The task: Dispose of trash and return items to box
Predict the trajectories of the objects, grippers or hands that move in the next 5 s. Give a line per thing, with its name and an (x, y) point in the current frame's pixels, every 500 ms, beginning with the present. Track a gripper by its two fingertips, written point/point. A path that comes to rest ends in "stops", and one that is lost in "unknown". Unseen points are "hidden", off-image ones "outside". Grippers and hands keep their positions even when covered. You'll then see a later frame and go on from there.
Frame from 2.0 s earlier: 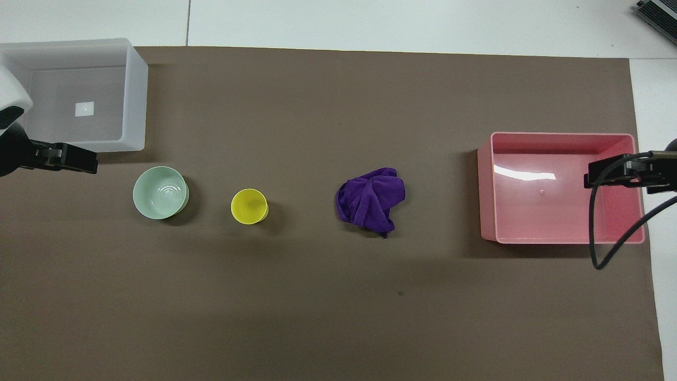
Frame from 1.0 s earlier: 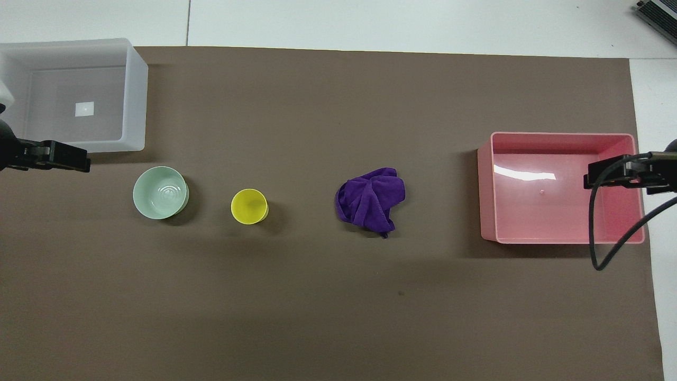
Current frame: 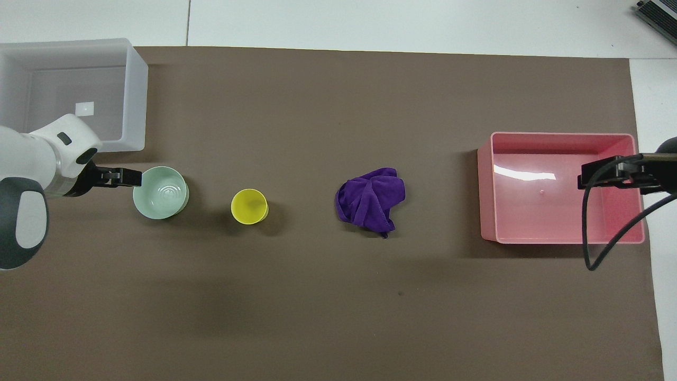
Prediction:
pale green bowl: (161, 193) (161, 193) (161, 193) (163, 193) (127, 168) (76, 121) (76, 93) (85, 101) (90, 105) stops
robot's left gripper: (137, 180)/(94, 181) (154, 193)/(114, 194) (162, 198)/(127, 198) (148, 196)/(145, 196) (102, 167)/(100, 167) (53, 125)/(51, 125) (54, 98)/(52, 98) (64, 105)/(63, 105) (74, 108)/(65, 109) (78, 89)/(39, 92) (113, 118)/(69, 115)
robot's right gripper: (642, 187)/(583, 183) (598, 181)/(543, 179) (537, 181)/(486, 179) (473, 176)/(429, 176) (432, 177)/(391, 180) (399, 184)/(361, 189) (395, 193)/(359, 198) (391, 195)/(355, 200) (387, 196)/(351, 200) (380, 200)/(360, 202) (372, 200)/(367, 201)

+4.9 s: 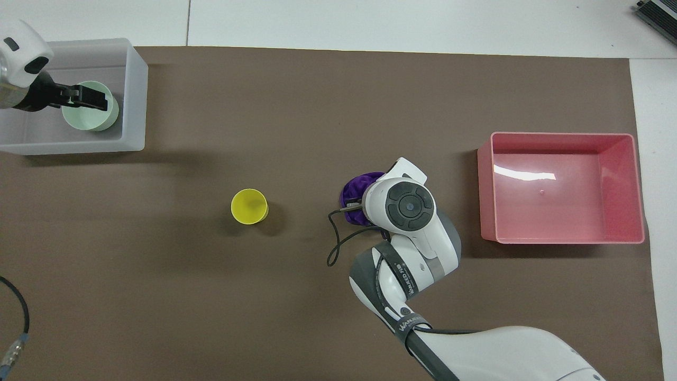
yellow cup: (250, 206) (250, 206) (250, 206) (250, 206) (250, 204) (211, 163) (134, 116) (82, 95) (76, 95) (85, 101) (84, 102)
crumpled purple cloth: (370, 200) (373, 198) (388, 191) (418, 187) (467, 176) (523, 168) (552, 168) (542, 173) (533, 179) stops
robot's left gripper: (104, 107)/(60, 104) (162, 156)/(117, 153) (228, 186)/(188, 182) (246, 200)/(211, 195) (239, 204)/(236, 204) (207, 168)/(206, 168) (117, 116)/(116, 116) (54, 94)/(53, 94) (58, 102)/(57, 103) (66, 101)/(64, 102) (74, 89)/(38, 93)
robot's right gripper: (372, 200)/(367, 201) (374, 196)/(370, 197) (388, 189)/(384, 190) (421, 187)/(416, 187) (473, 175)/(468, 175) (529, 166)/(524, 166) (567, 167)/(562, 168) (548, 172)/(544, 172) (535, 180)/(531, 180) (531, 183)/(528, 183) (539, 182)/(521, 184)

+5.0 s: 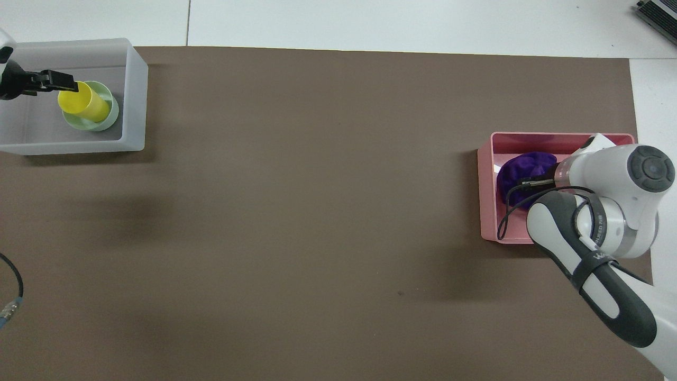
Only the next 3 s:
robot's left gripper: (73, 87)/(35, 91) (102, 101)/(55, 95) (112, 149)/(61, 141) (78, 153)/(19, 144) (80, 158)/(22, 149) (83, 162)/(25, 151) (80, 168)/(22, 157)
robot's right gripper: (540, 182)/(520, 184) (562, 172)/(523, 176) (559, 171)/(517, 170) (588, 168)/(540, 165) (625, 163)/(570, 161) (652, 170)/(592, 167) (649, 174)/(589, 171)

